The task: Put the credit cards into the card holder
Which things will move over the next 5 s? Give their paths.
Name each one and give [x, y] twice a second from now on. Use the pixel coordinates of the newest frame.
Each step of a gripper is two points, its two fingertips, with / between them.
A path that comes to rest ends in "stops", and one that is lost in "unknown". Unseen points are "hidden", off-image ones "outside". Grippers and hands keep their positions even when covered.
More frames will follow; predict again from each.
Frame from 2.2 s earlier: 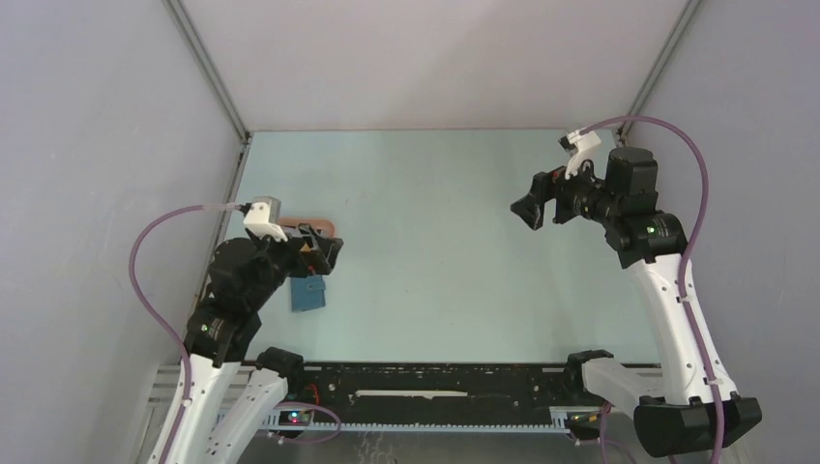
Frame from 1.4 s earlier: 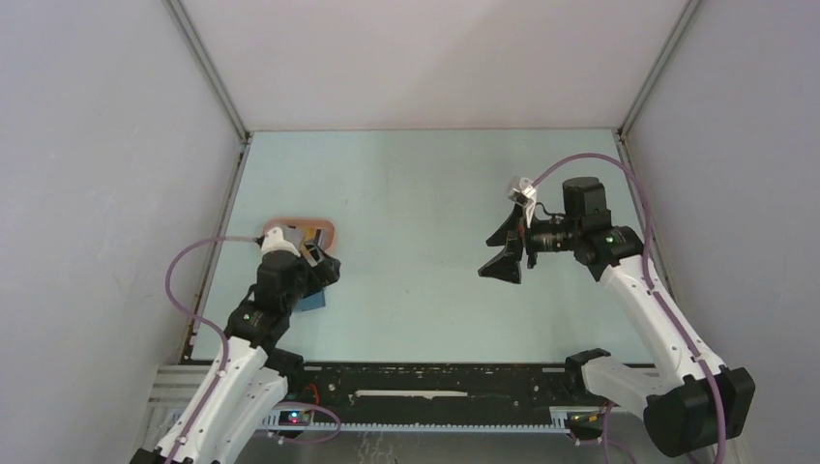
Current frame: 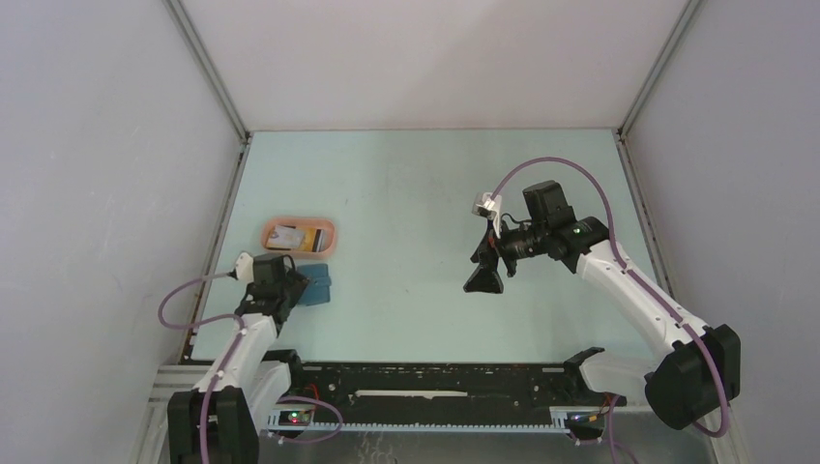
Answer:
blue card holder: [314, 285] [326, 277] [350, 278] [373, 278] [381, 273] [383, 273] [386, 272] [389, 272] [397, 271] [423, 259] [428, 260]
robot's left gripper: [294, 293]/[303, 279] [312, 285]/[313, 283] [344, 289]/[347, 286] [360, 291]/[367, 285] [369, 286]/[377, 279] [373, 285]/[380, 278] [380, 281]/[382, 279] [386, 282]/[390, 278] [391, 280]/[391, 280] [419, 272]/[419, 272] [432, 266]/[432, 266]
robot's right gripper: [464, 287]/[470, 261] [464, 288]/[470, 262] [464, 288]/[470, 262] [456, 292]/[463, 268] [412, 274]/[423, 269] [391, 273]/[403, 268] [402, 274]/[404, 274] [407, 276]/[407, 276] [409, 277]/[412, 276] [451, 269]/[451, 248] [449, 271]/[449, 252]

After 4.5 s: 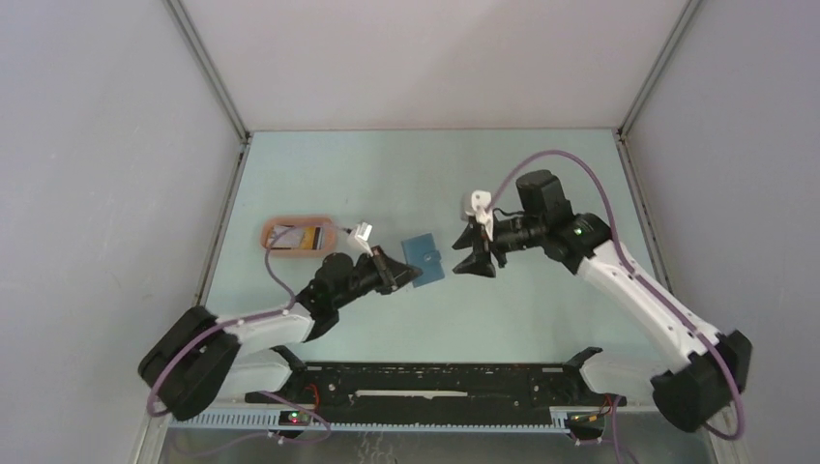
blue card holder: [423, 259] [428, 260] [434, 261] [436, 262] [430, 264] [425, 259] [426, 256] [432, 254] [437, 255] [438, 260] [440, 264]
robot's left gripper: [420, 271]/[420, 271] [432, 266]/[432, 266] [434, 270]/[434, 270] [434, 272]/[434, 272] [426, 276]/[426, 276] [422, 272]/[422, 272] [420, 271]/[420, 271] [428, 264]/[428, 264] [430, 267]/[430, 267] [432, 272]/[432, 272] [409, 257]/[425, 264]
robot's right gripper: [452, 270]/[451, 249] [449, 271]/[449, 252] [446, 271]/[446, 251] [441, 268]/[440, 256] [438, 268]/[438, 268] [447, 274]/[446, 272] [459, 265]/[462, 241] [448, 262]/[453, 253] stops

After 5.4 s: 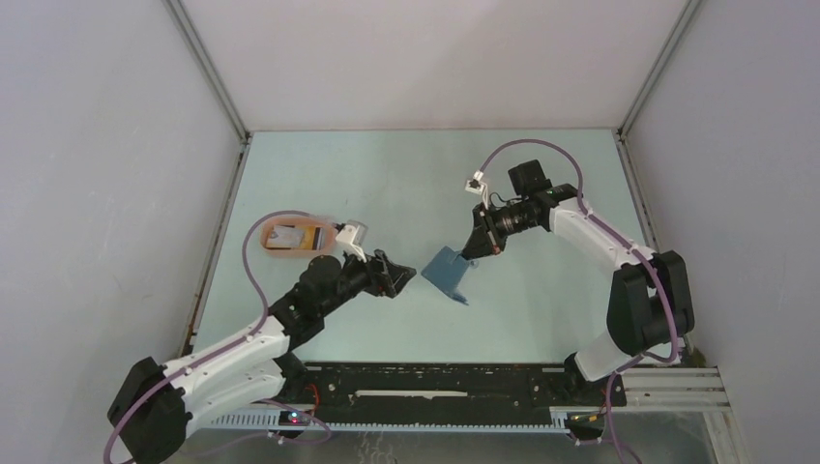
blue card holder: [447, 274] [480, 261] [490, 257] [473, 278] [473, 278] [473, 278] [474, 278] [473, 278] [465, 274] stops
robot's left gripper: [392, 262]/[413, 268] [387, 264]/[407, 272] [386, 265]/[406, 274] [374, 274]/[394, 281] [382, 274]/[401, 282] [417, 285]/[437, 297] [440, 276]/[463, 296] [437, 268]/[465, 288] [422, 271]/[446, 279] [419, 272]/[438, 278] [433, 273]/[433, 273]
robot's right gripper: [460, 258]/[460, 258] [480, 248]/[480, 248] [499, 241]/[499, 241] [453, 310]/[455, 282] [459, 284]/[465, 259] [495, 261]/[495, 261] [495, 270]/[495, 270] [468, 261]/[468, 261] [452, 274]/[452, 274] stops

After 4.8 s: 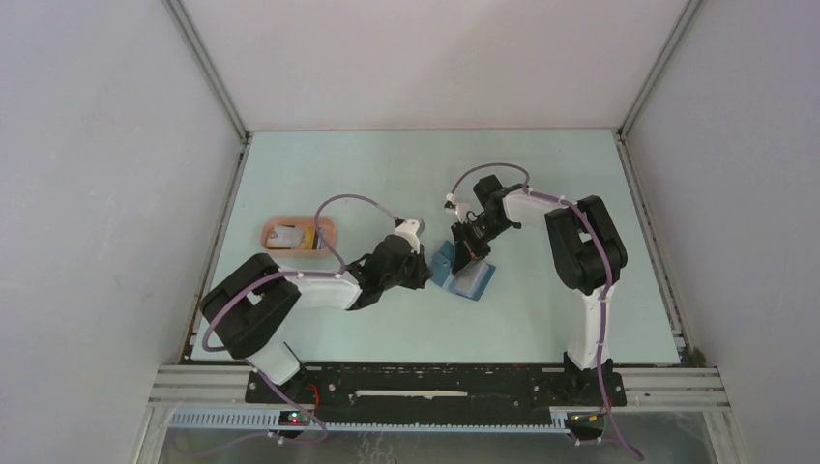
robot's left gripper: [431, 273]/[431, 273] [432, 290]/[432, 290] [430, 286]/[430, 286] [431, 289]/[431, 289] [431, 288]/[431, 288] [433, 288]/[433, 288] [442, 288]/[444, 288] [424, 293]/[431, 292] [444, 276]/[444, 276] [445, 288]/[445, 288] [439, 289]/[439, 289]
robot's right gripper: [454, 272]/[454, 272] [459, 251]/[463, 244] [469, 265]/[478, 262] [463, 268]/[473, 268] [463, 262]/[472, 261] [458, 265]/[464, 266] [446, 275]/[451, 277] [448, 275]/[453, 278] [449, 277]/[449, 277] [455, 274]/[455, 274] [459, 266]/[459, 266]

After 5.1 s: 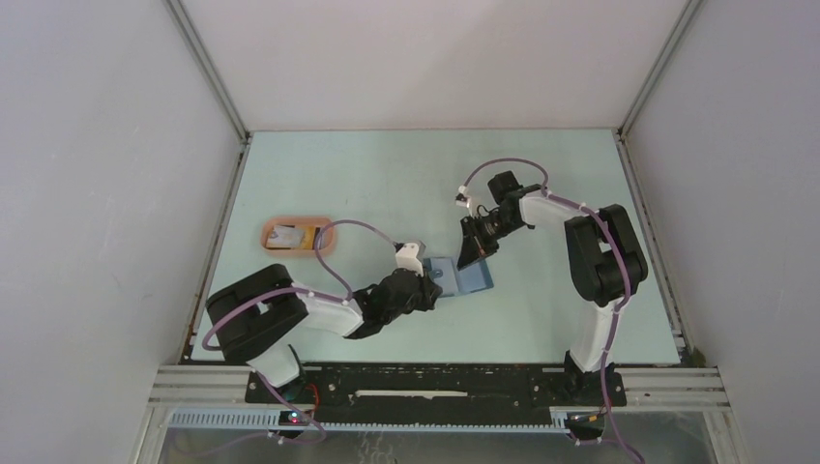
robot's left gripper: [440, 288]/[440, 288] [444, 283]/[448, 284] [442, 276]/[451, 278] [442, 283]/[450, 284] [444, 287]/[453, 289] [449, 285]/[458, 286] [450, 284]/[459, 285] [453, 280]/[469, 282] [440, 271]/[455, 273] [444, 273]/[455, 274] [452, 273]/[463, 274]

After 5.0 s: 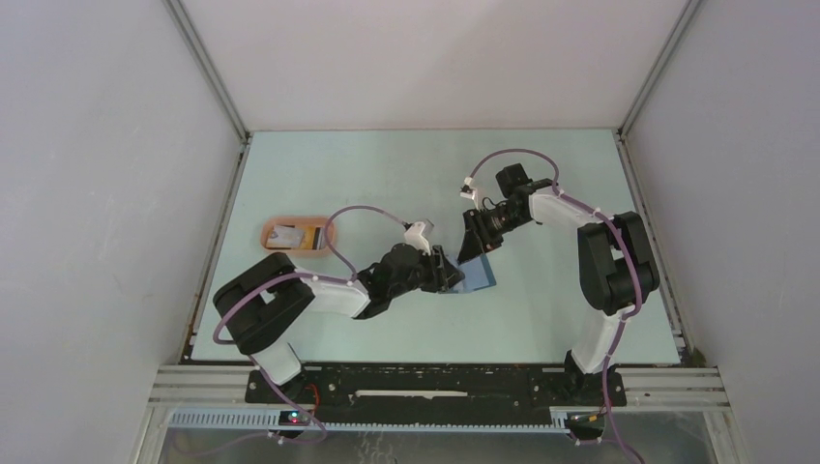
robot's left gripper: [452, 273]/[462, 274] [461, 271]/[468, 272] [465, 273]/[475, 274] [461, 272]/[471, 273] [445, 275]/[453, 275] [435, 279]/[444, 279] [422, 252]/[437, 256] [333, 230]/[370, 233] [297, 231]/[321, 229] [294, 236]/[310, 239] [289, 230]/[302, 233]
robot's right gripper: [459, 261]/[464, 259] [463, 258]/[469, 256] [464, 258]/[470, 256] [474, 258]/[475, 257] [475, 262]/[475, 262] [482, 260]/[482, 260] [481, 235]/[489, 228] [471, 234]/[483, 205] [471, 246]/[480, 229] stops

